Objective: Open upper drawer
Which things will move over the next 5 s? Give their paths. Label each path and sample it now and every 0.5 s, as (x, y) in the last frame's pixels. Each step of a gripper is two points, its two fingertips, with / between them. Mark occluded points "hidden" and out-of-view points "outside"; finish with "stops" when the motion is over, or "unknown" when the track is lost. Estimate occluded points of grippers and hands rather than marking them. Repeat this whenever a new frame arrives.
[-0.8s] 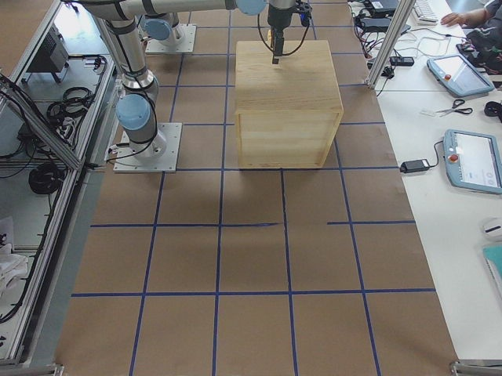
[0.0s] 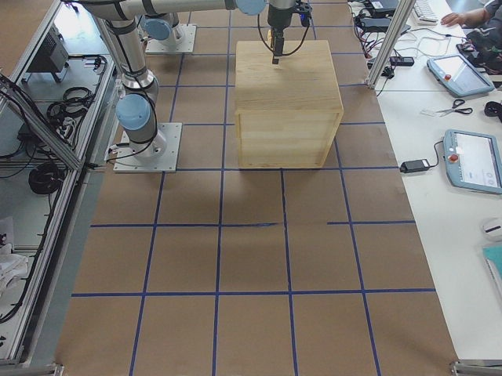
right gripper: (278, 28)/(278, 24) (278, 29)/(278, 25) (278, 29)/(278, 25) (279, 32)/(279, 28) (279, 38)/(279, 34) (280, 45)/(280, 41) (280, 51)/(280, 46) (280, 52)/(280, 48) stops

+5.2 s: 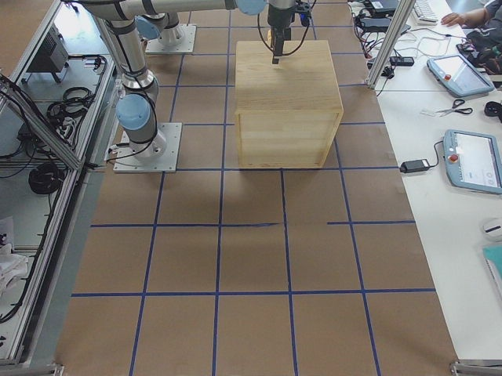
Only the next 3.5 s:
wooden upper drawer: hidden hidden (283, 68) (282, 63) (282, 57) (282, 52) stops
right gripper: (280, 52)/(280, 50) (280, 47)/(280, 44) (279, 42)/(279, 39) (279, 37)/(279, 35) (279, 32)/(279, 30) (278, 27)/(278, 25) stops

